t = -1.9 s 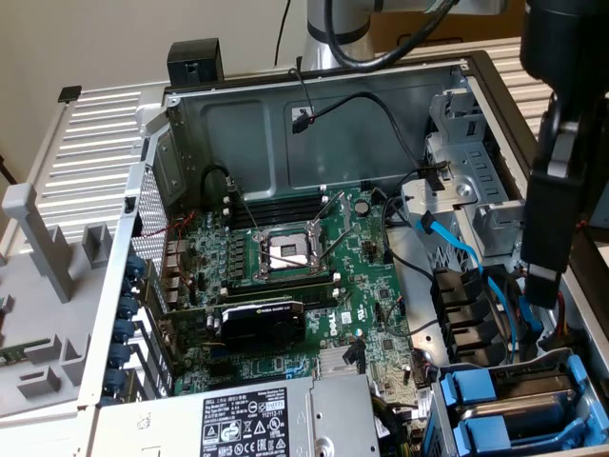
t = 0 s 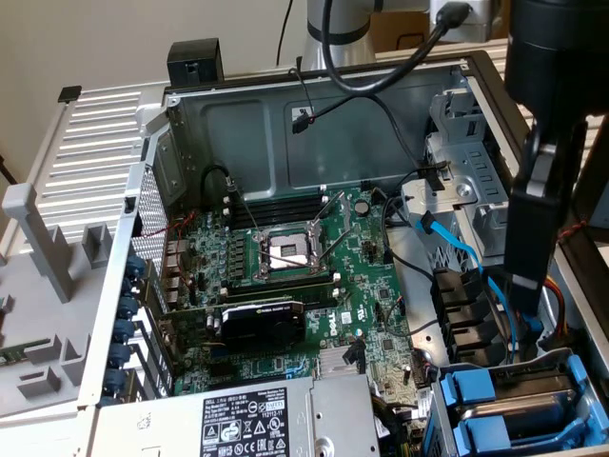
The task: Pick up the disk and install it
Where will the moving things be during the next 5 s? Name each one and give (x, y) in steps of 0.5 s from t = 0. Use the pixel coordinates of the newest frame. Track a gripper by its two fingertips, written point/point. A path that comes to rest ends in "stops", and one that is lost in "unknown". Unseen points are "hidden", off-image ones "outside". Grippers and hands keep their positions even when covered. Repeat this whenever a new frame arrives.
black robot gripper: (523, 313)/(524, 305) (522, 312)/(523, 303) (526, 311)/(526, 302) (526, 310)/(527, 302) (526, 310)/(527, 302) (528, 306)/(529, 299) (528, 305)/(529, 298) (528, 305)/(529, 298) (525, 301)/(526, 294) (521, 297)/(523, 290) (518, 293)/(520, 286)

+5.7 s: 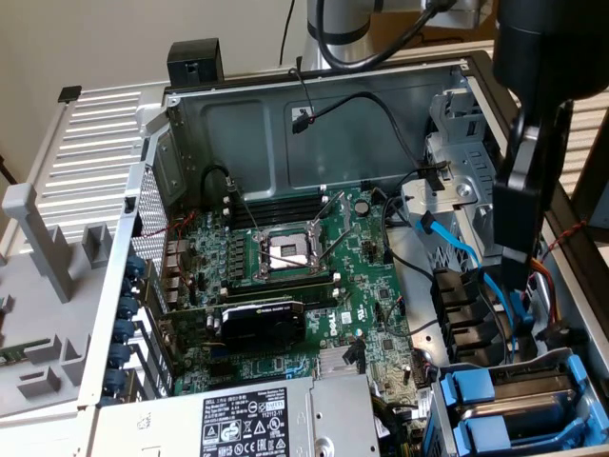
multicolored power cable with black connector: (549, 304) (551, 305) (552, 307) (553, 308) (554, 309) (553, 311) (553, 314) stops
black robot gripper: (513, 288)/(516, 281) (515, 290)/(518, 283) (517, 292)/(520, 286) (518, 294)/(522, 287) (519, 295)/(523, 288) (518, 297)/(523, 290) (517, 298)/(523, 292) (516, 299)/(522, 293) stops

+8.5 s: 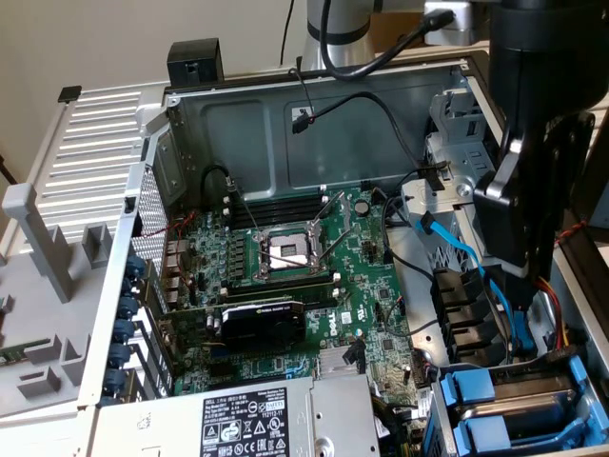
black robot gripper: (515, 307)/(523, 301) (514, 307)/(523, 301) (513, 307)/(522, 301) (513, 307)/(521, 302) (512, 307)/(521, 302) (515, 298)/(523, 293) (518, 287)/(527, 281) (522, 276)/(530, 270) (526, 261)/(535, 255) (534, 241)/(543, 235) (538, 232)/(546, 227)

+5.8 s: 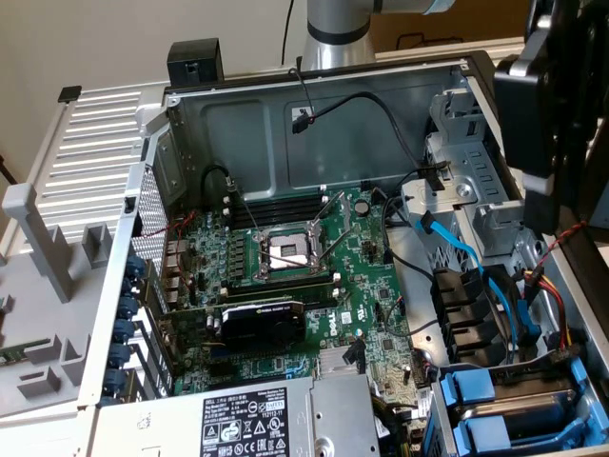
black robot gripper: (538, 232)/(546, 227) (538, 231)/(546, 225) (539, 230)/(546, 224) (539, 229)/(546, 223) (539, 228)/(546, 222) (538, 228)/(545, 222) (536, 228)/(543, 223) (540, 230)/(546, 224) (547, 233)/(552, 227) (553, 236)/(558, 230) (560, 246)/(564, 239)

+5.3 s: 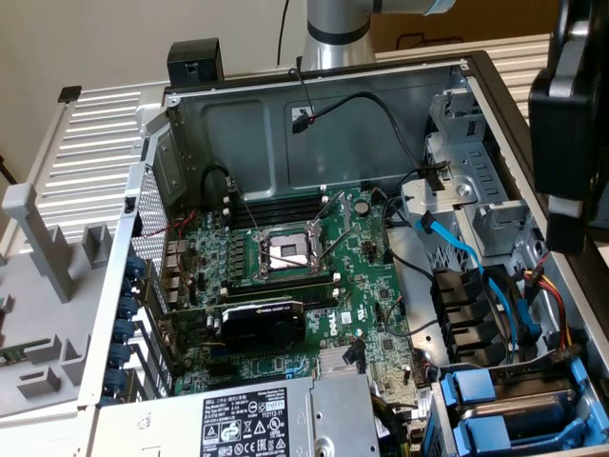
black robot gripper: (563, 253)/(567, 246) (571, 270)/(574, 262) (579, 276)/(580, 267) (585, 273)/(586, 266) (586, 278)/(587, 270) (587, 283)/(587, 275) (589, 288)/(588, 279) (586, 292)/(585, 283) (584, 294)/(582, 285) (586, 293)/(583, 284) (589, 291)/(584, 283)

